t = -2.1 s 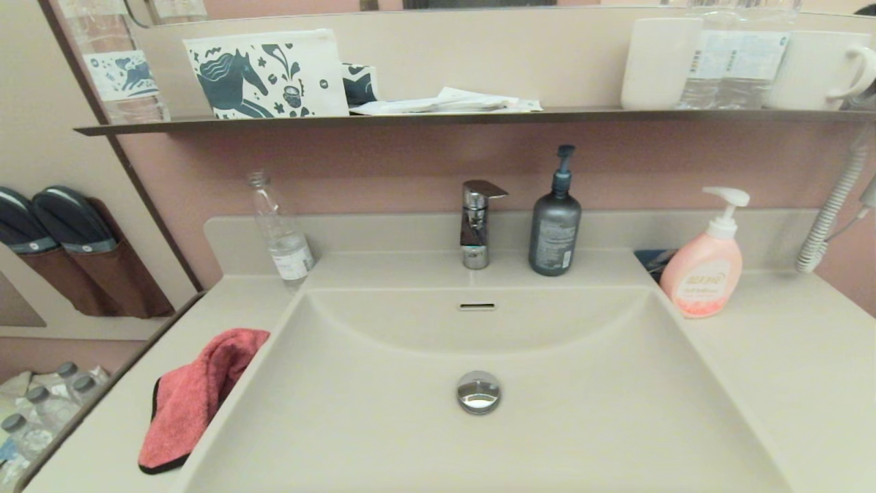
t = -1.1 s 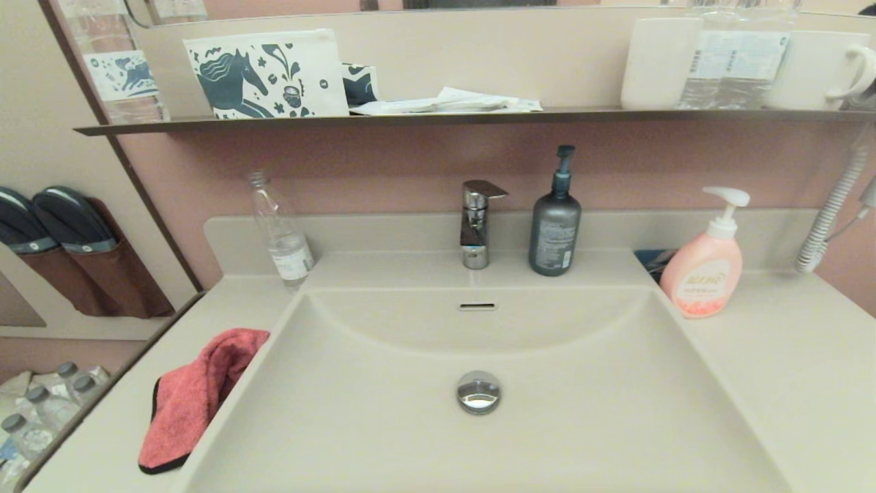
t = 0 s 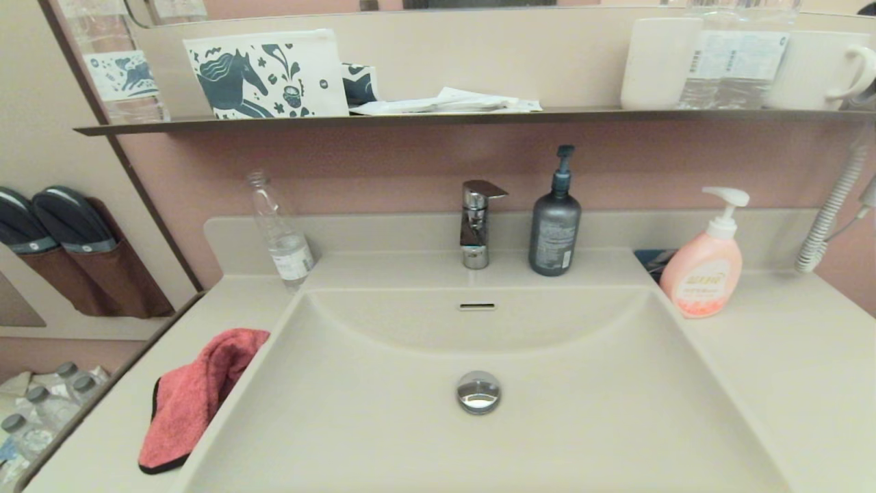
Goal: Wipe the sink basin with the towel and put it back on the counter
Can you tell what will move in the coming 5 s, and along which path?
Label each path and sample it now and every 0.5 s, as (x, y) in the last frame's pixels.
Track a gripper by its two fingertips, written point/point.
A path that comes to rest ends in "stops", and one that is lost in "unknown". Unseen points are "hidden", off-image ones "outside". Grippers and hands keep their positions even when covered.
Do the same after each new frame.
robot's right gripper: outside outside (872, 269)/(873, 269) (655, 215)/(656, 215) (543, 194)/(545, 194) (500, 208)/(501, 208) (483, 194)/(484, 194) (482, 169)/(483, 168) (487, 192)/(488, 192) (505, 161)/(507, 161) (491, 128)/(492, 128)

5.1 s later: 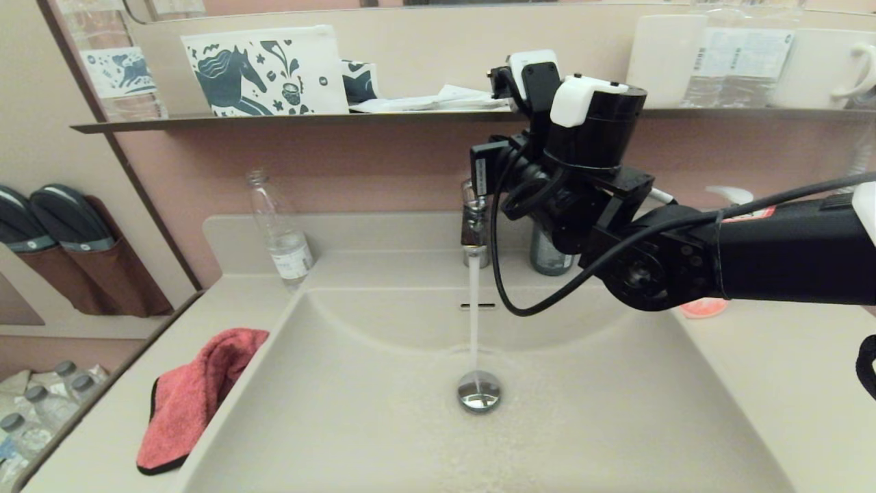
robot's right gripper: (485, 130)/(486, 130) (484, 137)/(485, 136) (485, 154)/(486, 154) (483, 174)/(484, 174) (495, 171)/(496, 170) (564, 189)/(565, 189) (844, 185)/(846, 185) outside stops

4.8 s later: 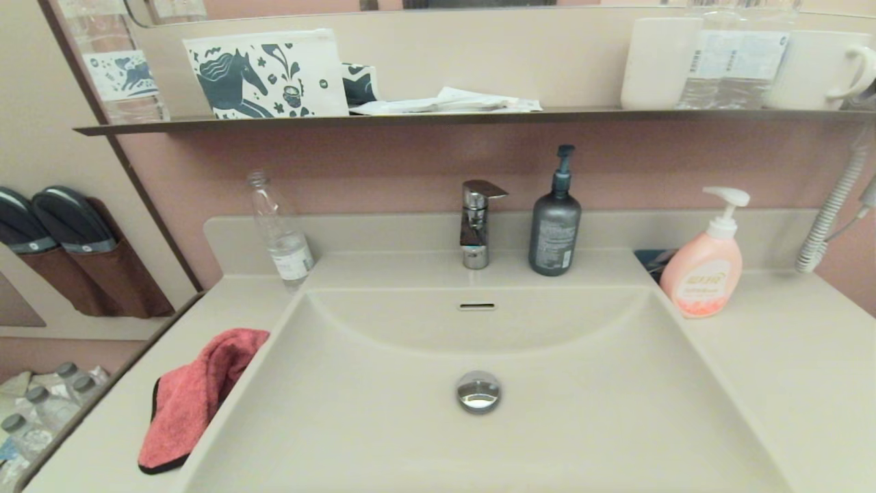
robot's left gripper: outside outside outside outside outside outside outside outside outside outside (97, 421)/(99, 421)

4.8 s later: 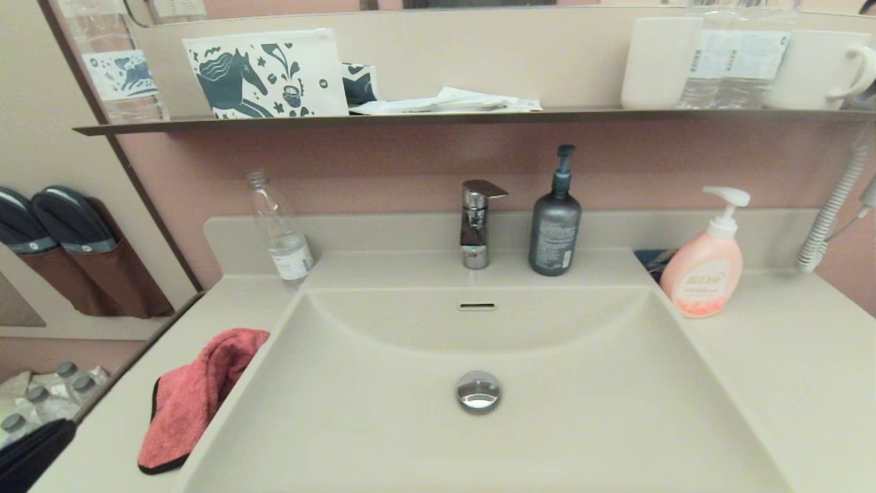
robot's left gripper: (71, 432)/(73, 432) (132, 425)/(133, 426) (125, 387)/(171, 402) (128, 383)/(196, 404) (146, 366)/(215, 386) (151, 372)/(221, 386) (167, 371)/(232, 384) (182, 364)/(243, 375) (191, 372)/(251, 383) (207, 374)/(243, 381) (218, 371)/(223, 372)

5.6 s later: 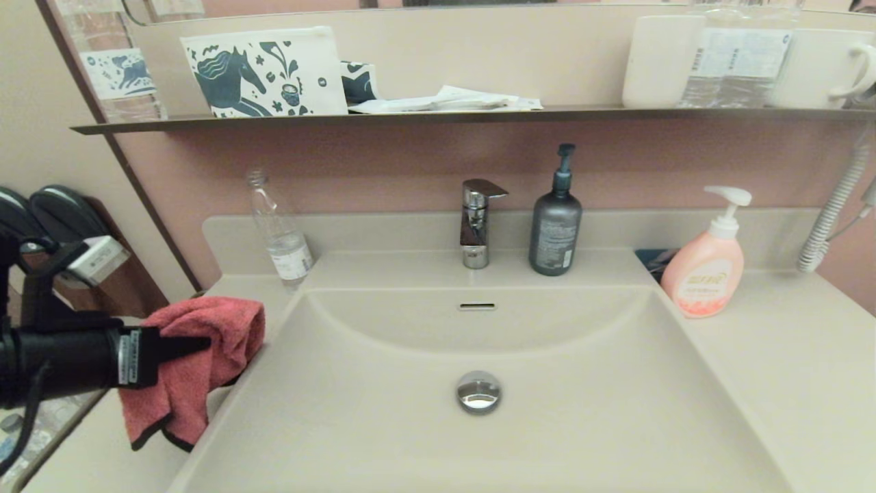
red towel with black trim: (189, 364) (217, 378) (305, 386) (413, 403) (483, 414) (542, 429) (558, 458) (572, 485) hidden hidden (458, 489)
robot's left gripper: (204, 346)/(210, 347) (240, 355)/(246, 355) (328, 359)/(336, 357) (432, 374)/(440, 373) (520, 354)/(528, 353) (561, 380)/(568, 380) (583, 403)/(590, 403) (583, 445)/(590, 446) (558, 486)/(565, 487) outside (450, 491)/(455, 492)

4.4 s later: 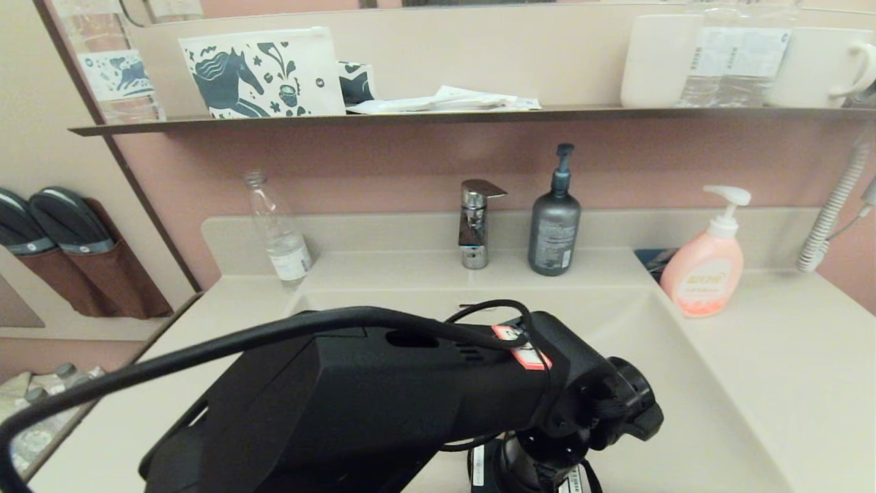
red towel with black trim: hidden hidden (457, 488) (464, 486) (488, 477) (504, 466) (525, 454) (523, 454) (516, 457) (477, 454) (427, 450)
robot's left gripper: outside (458, 492)/outside (437, 486)/(442, 487) (467, 482)/(473, 483) (507, 461)/(513, 463) (499, 435)/(505, 435) (538, 432)/(545, 431) (581, 434)/(588, 434) (530, 449)/(536, 448) (463, 467)/(469, 467) (413, 472)/(418, 473)

